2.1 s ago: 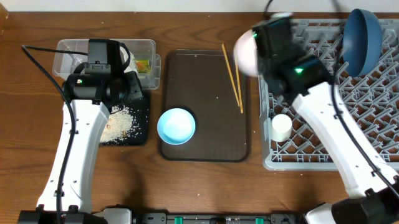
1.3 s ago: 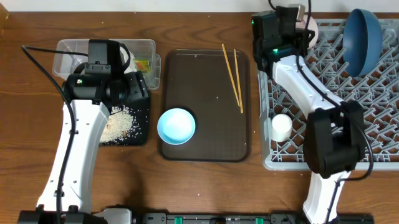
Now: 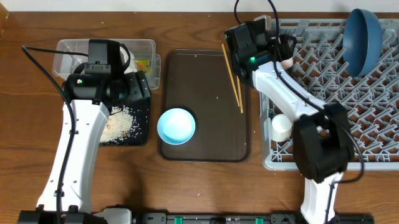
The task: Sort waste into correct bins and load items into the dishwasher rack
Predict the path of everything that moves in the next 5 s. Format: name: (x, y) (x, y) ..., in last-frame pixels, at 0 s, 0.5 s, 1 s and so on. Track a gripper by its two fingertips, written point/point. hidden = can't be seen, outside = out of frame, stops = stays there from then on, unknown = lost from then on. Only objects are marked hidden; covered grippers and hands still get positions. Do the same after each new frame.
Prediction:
light blue bowl: (176, 126) (176, 126) (176, 126) (177, 125) hidden hidden (309, 80) (301, 83) hidden hidden (281, 98)
robot's right gripper: (272, 46)/(295, 40) (219, 76)/(242, 69) (186, 115)/(199, 111) (193, 120)/(193, 120) (229, 84)/(229, 84) (318, 67)/(318, 67) (313, 76)/(313, 76) (305, 80)/(305, 80) (292, 95)/(305, 87) (266, 72)/(288, 65) (229, 51)/(245, 48)

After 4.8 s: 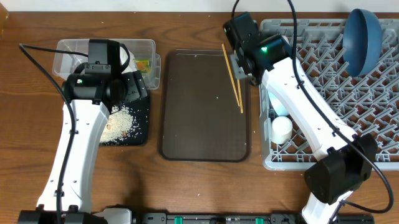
wooden chopstick: (231, 75) (231, 75) (231, 75) (231, 76) (236, 73) (261, 46) (316, 62) (301, 77) (297, 81) hidden hidden
robot's right gripper: (242, 62)/(258, 57) (222, 61)/(236, 58) (224, 64)/(235, 62) (225, 75)/(233, 73) (231, 82)/(231, 82) (264, 45)/(264, 45) (316, 56)/(316, 56) (301, 63)/(318, 62) (253, 40)/(268, 36) (235, 69)/(245, 66) (236, 81)/(244, 79)

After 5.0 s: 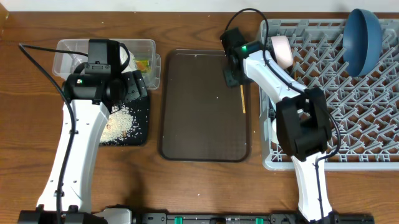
wooden chopstick: (241, 82) (237, 82) (233, 79) (307, 39) (303, 64) (301, 83) (300, 89) stops
robot's right gripper: (236, 81)/(244, 79) (237, 82)/(237, 82) (234, 72)/(234, 72) (308, 38)/(308, 38) (308, 65)/(308, 65) (294, 72)/(317, 71) (298, 65)/(333, 64) (326, 101)/(374, 96) (337, 104)/(390, 102) (311, 99)/(354, 96) (292, 121)/(329, 117)

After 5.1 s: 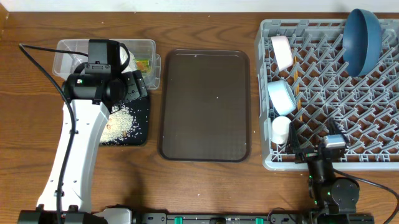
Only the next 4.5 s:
robot's left gripper: (110, 95)/(139, 86) (110, 95)/(139, 86) (110, 95)/(139, 86) (106, 89)/(137, 80) (110, 103)/(141, 101) (115, 130)/(144, 128) stops
robot's right gripper: (291, 123)/(327, 119) (287, 129)/(321, 125) stops

